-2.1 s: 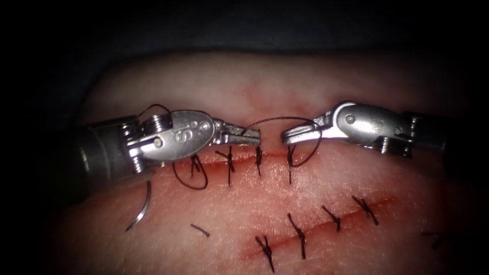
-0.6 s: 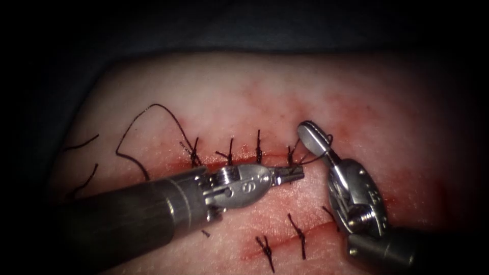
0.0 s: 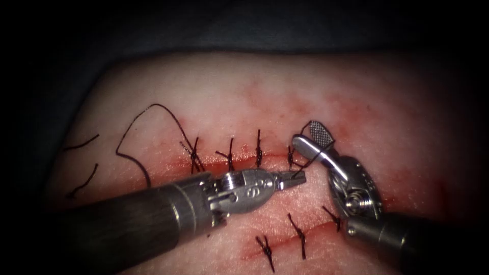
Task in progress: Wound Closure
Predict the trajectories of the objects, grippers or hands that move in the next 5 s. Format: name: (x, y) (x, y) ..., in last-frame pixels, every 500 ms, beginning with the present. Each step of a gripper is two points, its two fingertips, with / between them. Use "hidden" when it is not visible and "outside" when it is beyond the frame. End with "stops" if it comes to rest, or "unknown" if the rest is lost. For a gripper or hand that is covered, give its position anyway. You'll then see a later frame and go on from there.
black suture thread: (195, 150) (193, 146) (191, 142) (201, 126) (208, 115) (210, 115) (212, 115) (202, 121) (194, 125) stops
black suture tail: (306, 128) hidden hidden hidden hidden hidden (291, 191) stops
left gripper: (304, 174)/(305, 180) (291, 148)/(292, 155) (277, 123)/(278, 130) (276, 70)/(278, 76) (275, 37)/(277, 43) (267, 47)/(269, 52) (260, 57)/(261, 62) (256, 70)/(259, 77) (255, 80)/(259, 88) (260, 84)/(264, 93) (266, 88)/(269, 97)
right gripper: (295, 139)/(313, 123) (292, 141)/(304, 131) (289, 144)/(294, 140) (285, 164)/(289, 161) (285, 184)/(292, 175) (292, 196)/(307, 174) (299, 208)/(322, 174) (288, 184)/(309, 152) (273, 163)/(293, 131) (254, 152)/(275, 119) (246, 145)/(266, 113)

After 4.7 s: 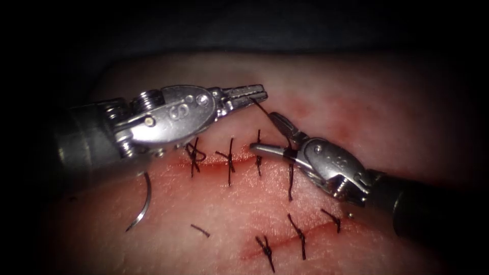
black suture thread: (194, 127) (194, 128) (193, 135) (198, 176) (193, 194) (177, 186) (182, 181) (184, 188) (158, 191) (151, 181) (151, 179)
curved suture needle: (144, 189) (144, 189) (144, 189) (144, 189) (144, 189) (144, 189) (144, 189) (141, 189) (133, 189) (135, 187) (136, 186)
short black suture scrap: (200, 230) (200, 230) (200, 230) hidden (200, 230) (200, 230) (200, 230) (190, 228) (160, 226) (186, 218) (254, 183)
left gripper: (263, 87)/(267, 96) (268, 89)/(271, 98) (264, 110)/(267, 119) (258, 222)/(258, 229) (225, 229)/(227, 232) (169, 216)/(164, 233) (175, 206)/(144, 274) (204, 223)/(181, 274) (168, 224)/(144, 274) (194, 214)/(168, 267) (264, 181)/(253, 228)
right gripper: (251, 147)/(270, 114) (243, 144)/(264, 112) (251, 127)/(258, 115) (341, 142)/(355, 105) (338, 142)/(352, 107) (332, 144)/(346, 111) (331, 141)/(343, 114) (325, 140)/(336, 119) (322, 141)/(332, 121) (322, 143)/(332, 123) (325, 147)/(335, 127)

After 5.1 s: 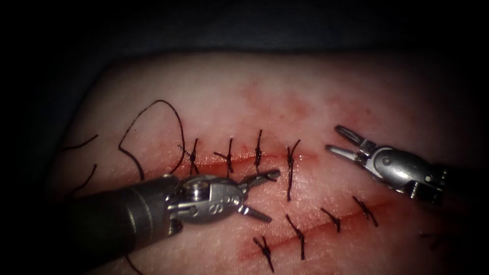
black suture thread: (151, 179) (151, 179) (151, 179) (151, 179) (151, 179) (151, 179) (151, 179) (151, 179) (153, 178) (151, 174) (142, 173)
curved suture needle: (136, 186) (136, 186) (136, 186) (136, 186) (136, 186) (136, 186) (136, 186) (136, 186) (136, 185) (133, 181) (128, 174)
short black suture scrap: (267, 176) (283, 184) hidden hidden hidden hidden hidden hidden hidden (226, 251) (197, 220)
black suture tail: (290, 191) (289, 191) (288, 190) (288, 183) (287, 183) (285, 183) (286, 184) (277, 198) (253, 216) (235, 225) (221, 221)
left gripper: (278, 174)/(270, 220) (298, 183)/(287, 208) (298, 191)/(296, 198) (295, 180)/(293, 188) (295, 184)/(293, 191) (300, 186)/(298, 193) (301, 186)/(299, 193) (291, 201)/(289, 209) (266, 220)/(261, 237) (242, 213)/(230, 261) (203, 185)/(201, 228)
right gripper: (326, 147)/(336, 128) (326, 148)/(337, 129) (324, 157)/(335, 134) (311, 189)/(324, 150) (289, 191)/(300, 152) (270, 187)/(274, 150) (262, 181)/(256, 149) (261, 181)/(260, 154) (274, 189)/(285, 153) (300, 185)/(314, 149) (292, 190)/(303, 163)

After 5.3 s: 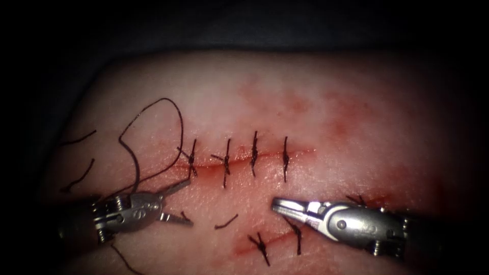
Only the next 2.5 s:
short black suture scrap: (186, 218) (194, 225) (191, 248) hidden hidden hidden
left gripper: (190, 181)/(192, 224) (193, 177)/(199, 229) (202, 197)/(204, 255) (176, 161)/(183, 219) (154, 131)/(165, 189) (151, 128)/(162, 186)
right gripper: (273, 208)/(274, 200) (230, 207)/(232, 201) (262, 206)/(264, 199) (296, 192)/(301, 163) (323, 178)/(330, 132) (325, 171)/(332, 125)

